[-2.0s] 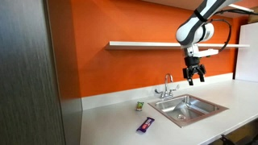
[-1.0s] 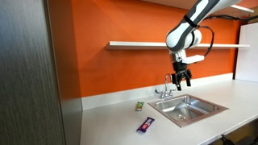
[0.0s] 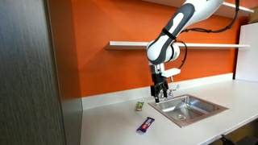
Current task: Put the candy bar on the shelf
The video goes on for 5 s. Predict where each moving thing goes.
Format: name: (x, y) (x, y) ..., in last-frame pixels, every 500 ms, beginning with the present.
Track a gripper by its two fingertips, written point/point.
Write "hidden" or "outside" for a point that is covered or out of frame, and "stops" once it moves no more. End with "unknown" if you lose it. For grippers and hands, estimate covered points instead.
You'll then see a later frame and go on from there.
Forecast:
gripper: (165, 97)/(158, 102) (160, 103)/(154, 108) (155, 110)/(149, 115) (153, 115)/(147, 120) (152, 115)/(146, 121) (152, 115)/(146, 121) (153, 116)/(147, 121) (154, 119)/(146, 124) (154, 119)/(142, 122) (153, 121)/(139, 122) (153, 122)/(138, 123)

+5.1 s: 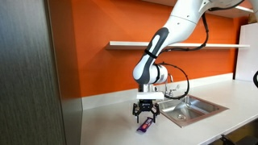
purple candy bar: (146, 125) (146, 125) (146, 125) (146, 125) (146, 126) (146, 126) (144, 123) (143, 121) (141, 119) (141, 118) (143, 113)
gripper: (153, 122)/(139, 123) (155, 124)/(140, 124) (156, 126)/(141, 125) (156, 125)/(141, 124) (155, 126)/(140, 125) (150, 127)/(143, 126) (149, 126)/(143, 126) (148, 124)/(142, 124) (144, 120)/(138, 120) (144, 119)/(139, 120) (145, 114)/(140, 115)

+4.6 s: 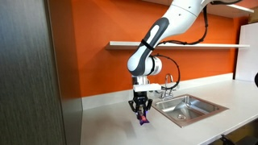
purple candy bar: (141, 117) (143, 112) (144, 107) (144, 98) (145, 89) (146, 79) (144, 69) (142, 59) (141, 50) (139, 43) (139, 40)
gripper: (144, 118)/(139, 119) (146, 113)/(140, 114) (147, 107)/(142, 108) (147, 98)/(141, 100) (148, 89)/(142, 90) (148, 79)/(143, 80) (147, 68)/(142, 69) (146, 57)/(140, 58) (143, 50)/(138, 51) (142, 43)/(136, 44) (142, 40)/(137, 41)

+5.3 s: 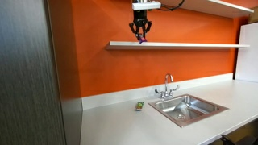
gripper: (144, 39)/(139, 40) (143, 39)/(138, 40) (142, 39)/(137, 40) (142, 38)/(137, 39) (140, 38)/(136, 39) (139, 39)/(135, 40) (139, 41)/(135, 42) (141, 39)/(132, 42) (140, 40)/(130, 42) (142, 37)/(131, 39) (144, 38)/(132, 41)

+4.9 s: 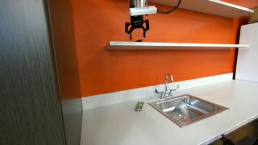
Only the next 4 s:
gripper: (144, 37)/(132, 39) (147, 50)/(134, 53) (156, 83)/(144, 87) (163, 108)/(153, 115) (164, 117)/(154, 124) (172, 121)/(160, 126) (176, 120)/(164, 124) (176, 114)/(164, 117) (181, 110)/(168, 114)

